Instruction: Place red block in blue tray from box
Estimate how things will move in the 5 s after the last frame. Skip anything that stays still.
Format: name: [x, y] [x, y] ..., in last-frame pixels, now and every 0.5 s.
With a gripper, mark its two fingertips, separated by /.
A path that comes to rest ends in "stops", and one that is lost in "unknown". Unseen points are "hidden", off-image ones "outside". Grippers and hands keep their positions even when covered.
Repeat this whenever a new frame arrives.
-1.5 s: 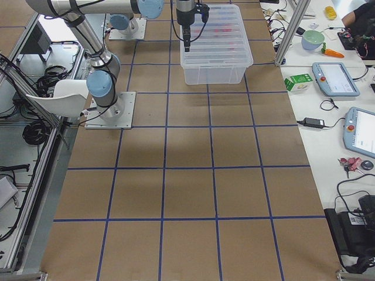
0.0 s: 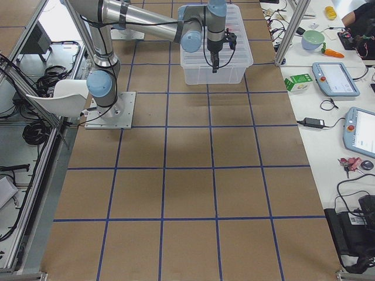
clear plastic box lid: [214, 35] [214, 35] [214, 35] [215, 36] [215, 38] [216, 40] [216, 43] [217, 45] [217, 48] [217, 50] [217, 52]
robot's right gripper: [213, 61]/[214, 72] [215, 63]/[216, 75] [215, 65]/[217, 76] [215, 67]/[217, 78] [217, 71]/[218, 82] [218, 73]/[219, 85] [220, 75]/[220, 87] [220, 78]/[220, 90] [220, 80]/[221, 92] [220, 82]/[221, 94] [220, 86]/[221, 98]

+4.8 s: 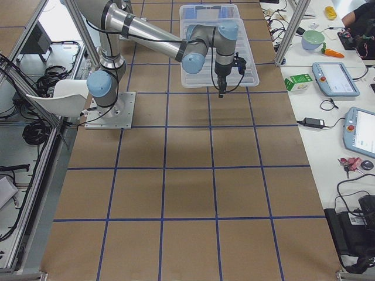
robot's left gripper: outside outside outside outside [197, 2]/[196, 9] [197, 11]/[196, 19] [196, 16]/[195, 24] [196, 21]/[195, 28] [196, 24]/[195, 31] [196, 26]/[196, 33] [196, 28]/[195, 36]
robot's right gripper: [220, 85]/[221, 97] [219, 88]/[221, 100] [219, 91]/[221, 103] [218, 86]/[220, 98] [208, 66]/[208, 79] [197, 51]/[196, 63] [196, 47]/[194, 59] [195, 45]/[194, 56] [194, 43]/[192, 54] [193, 39]/[191, 52] [193, 39]/[191, 51]

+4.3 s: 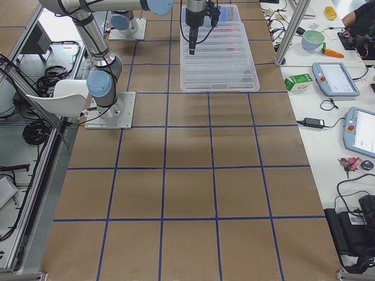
robot's left gripper: [196, 25]/[196, 33] [196, 27]/[196, 35] [196, 30]/[195, 37] [195, 33]/[195, 38] [194, 34]/[194, 36] [197, 23]/[197, 26] [199, 6]/[199, 8] outside outside [201, 6]/[200, 8] [202, 10]/[200, 13]

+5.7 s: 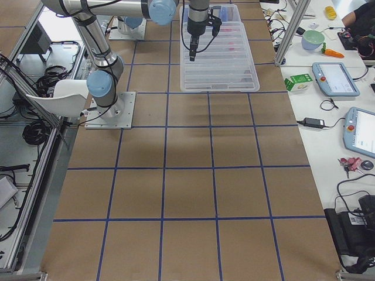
clear plastic box lid: [217, 56] [217, 56] [217, 56] [217, 56] [217, 56] [217, 55] [217, 50] [216, 46] [216, 42] [215, 39] [215, 36]
robot's left gripper: outside/[202, 1] outside outside outside outside outside stops
robot's right gripper: [195, 50]/[192, 62] [203, 67]/[200, 79] [212, 86]/[212, 98] [215, 97]/[215, 110] [214, 98]/[216, 111] [214, 93]/[217, 106] [214, 87]/[218, 100] [214, 82]/[218, 94] [214, 76]/[217, 88] [213, 73]/[216, 84] [212, 71]/[216, 82]

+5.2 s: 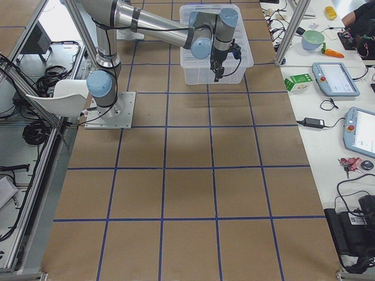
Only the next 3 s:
robot's right gripper: [212, 70]/[216, 82] [214, 68]/[218, 79] [211, 55]/[215, 66] [199, 37]/[201, 48] [199, 33]/[200, 44] stops

